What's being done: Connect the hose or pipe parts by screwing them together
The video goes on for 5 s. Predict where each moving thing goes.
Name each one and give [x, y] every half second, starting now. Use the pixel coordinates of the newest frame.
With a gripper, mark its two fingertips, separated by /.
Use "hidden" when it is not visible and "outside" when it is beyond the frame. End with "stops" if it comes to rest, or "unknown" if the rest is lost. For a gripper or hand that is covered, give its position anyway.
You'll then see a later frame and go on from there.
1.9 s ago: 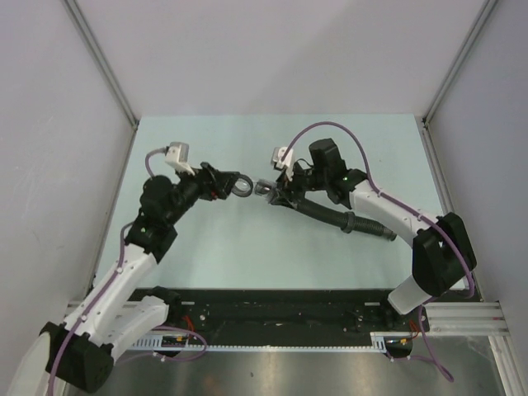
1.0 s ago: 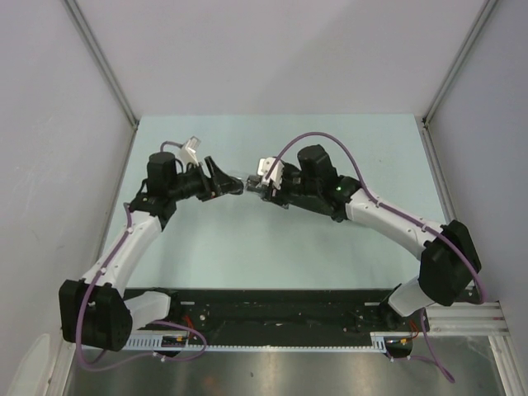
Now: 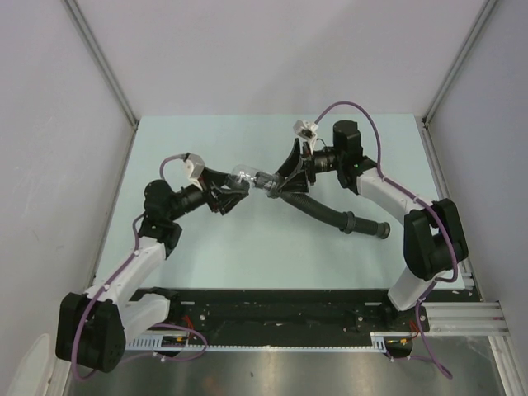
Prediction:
clear elbow pipe with grey nut: [244, 179] [238, 180] [234, 181] [233, 181] [233, 181] [236, 182] [238, 184] [244, 185] [244, 189] stops
dark grey corrugated hose: [323, 213] [316, 216] [311, 218] [308, 218] [308, 217] [312, 215] [315, 213] [318, 212] stops
robot's left gripper: [237, 177]/[247, 191] [229, 179]/[242, 185] [223, 184]/[236, 185] [223, 185]/[235, 184] [224, 186]/[235, 184] [223, 185]/[234, 182] [227, 187]/[239, 188] [223, 183]/[239, 186] [223, 176]/[238, 178] [235, 184]/[245, 185] [242, 189]/[248, 188]
robot's right gripper: [276, 190]/[274, 177] [276, 184]/[281, 164] [257, 204]/[269, 176] [251, 207]/[265, 179] [249, 207]/[263, 180] [249, 201]/[258, 185] [264, 200]/[268, 182] [270, 202]/[274, 185] stops

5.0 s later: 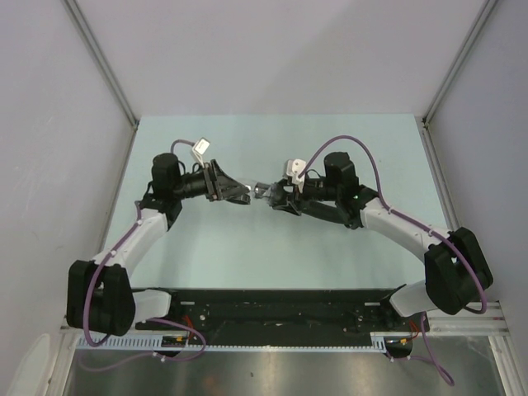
clear elbow pipe with grey nut: [246, 191] [250, 192] [252, 193] [244, 194] [241, 195] [241, 196] [239, 196] [243, 194] [250, 202] stops
robot's left gripper: [243, 190]/[249, 189] [247, 187]/[250, 191] [249, 185]/[253, 191] [239, 189]/[245, 190] [236, 192]/[241, 188] [237, 193]/[241, 188] [236, 194]/[241, 188] [242, 188]/[248, 196] [249, 194]/[254, 206] [250, 195]/[255, 203] [243, 195]/[248, 199]
robot's right gripper: [273, 205]/[276, 186] [277, 206]/[277, 188] [283, 200]/[280, 188] [278, 199]/[285, 170] [270, 209]/[278, 178] [264, 212]/[270, 184] [265, 204]/[268, 188] [271, 206]/[270, 187] [281, 209]/[274, 198] [284, 196]/[278, 190] [291, 176]/[287, 164]

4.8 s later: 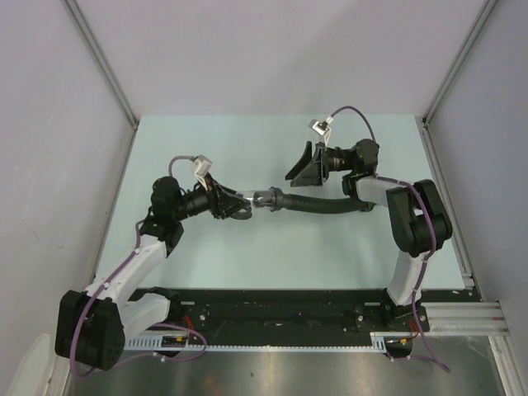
clear elbow pipe with grey nut: [248, 202] [243, 198] [243, 199] [243, 200] [241, 192] [247, 203] [249, 212] [248, 211] [245, 209] [242, 208] [241, 208]
robot's left gripper: [243, 195]/[249, 200] [236, 193]/[242, 193] [239, 196]/[244, 192] [238, 197]/[243, 192] [236, 189]/[242, 188] [245, 196]/[252, 202] [247, 204]/[253, 211] [245, 203]/[251, 209] [240, 202]/[247, 206] [236, 203]/[243, 203] [237, 204]/[243, 202]
robot's right gripper: [290, 183]/[286, 177] [279, 169]/[291, 141] [272, 220]/[280, 190] [266, 209]/[272, 190] [269, 197]/[271, 183] [276, 209]/[275, 196] [278, 215]/[276, 202] [278, 206]/[280, 191] [270, 190]/[277, 174] [285, 189]/[299, 162] [273, 233]/[282, 204]

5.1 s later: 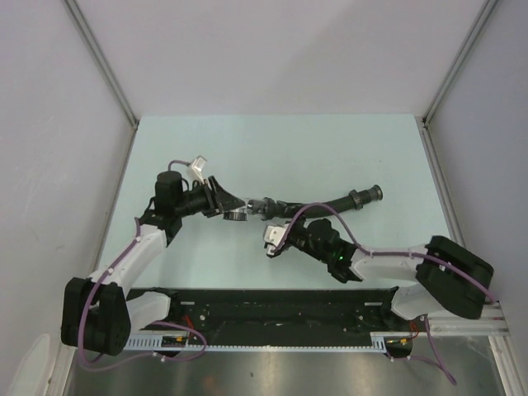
clear elbow pipe with grey nut: [242, 208] [242, 206] [255, 199] [257, 209] [252, 204] [245, 201] [243, 202] [243, 203] [243, 204] [248, 205] [251, 208]
robot's left gripper: [237, 204]/[243, 202] [238, 204]/[244, 200] [252, 192]/[258, 196] [255, 201]/[261, 210] [246, 196]/[253, 201] [239, 197]/[245, 197] [238, 200]/[243, 196] [239, 201]/[243, 195] [238, 200]/[242, 193] [246, 199]/[251, 200] [250, 199]/[256, 207]
robot's right gripper: [268, 229]/[277, 202] [266, 212]/[273, 197] [280, 210]/[281, 191] [283, 220]/[281, 209] [285, 209]/[291, 195] [283, 207]/[294, 181] [269, 218]/[280, 189] [266, 218]/[275, 191] [267, 210]/[272, 193] [272, 217]/[274, 199] [277, 219]/[274, 206]

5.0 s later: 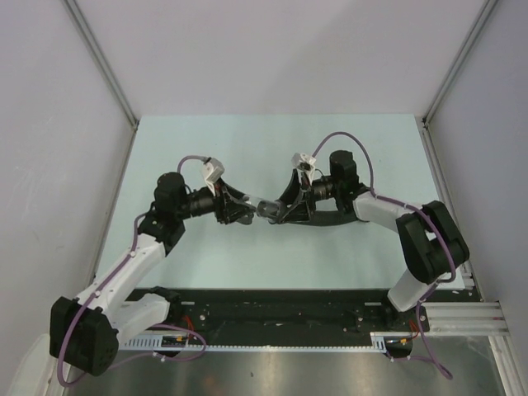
dark grey corrugated hose: [320, 217] [321, 211] [320, 206] [320, 207] [322, 209] [325, 214] [324, 218] [322, 221] [323, 221] [323, 219] [324, 213]
robot's left gripper: [251, 199]/[256, 208] [251, 198]/[257, 207] [246, 191]/[253, 199] [242, 197]/[249, 198] [242, 202]/[248, 199] [245, 205]/[249, 199] [245, 200]/[250, 198] [252, 198]/[258, 206] [255, 202]/[260, 214] [254, 204]/[260, 213] [246, 199]/[252, 199]
robot's right gripper: [278, 219]/[274, 206] [284, 208]/[279, 200] [285, 199]/[283, 185] [271, 210]/[282, 184] [276, 223]/[286, 193] [269, 222]/[278, 195] [270, 217]/[274, 195] [274, 224]/[272, 208] [279, 222]/[273, 210] [284, 214]/[287, 196] [283, 207]/[298, 178]

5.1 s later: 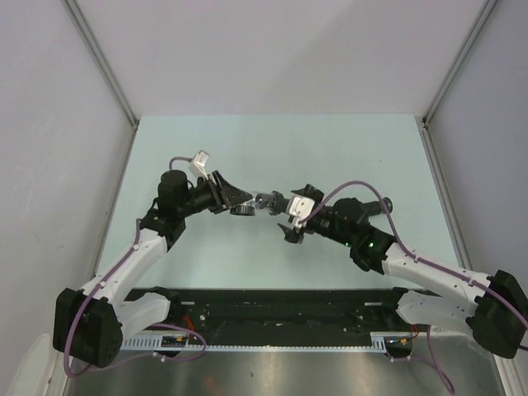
robot's left gripper: [244, 198]/[251, 195] [247, 202]/[251, 194] [249, 204]/[253, 197] [250, 200]/[256, 199] [252, 194]/[258, 201] [251, 194]/[258, 201] [243, 201]/[249, 198] [245, 204]/[249, 196] [247, 206]/[250, 198] [250, 203]/[254, 200] [253, 197]/[258, 205]
robot's right gripper: [278, 222]/[291, 192] [272, 220]/[283, 193] [274, 212]/[281, 193] [277, 217]/[279, 198] [276, 216]/[274, 204] [281, 214]/[284, 198] [273, 222]/[283, 192] [272, 228]/[281, 199] [271, 218]/[278, 197] [275, 220]/[278, 200] [278, 218]/[275, 207]

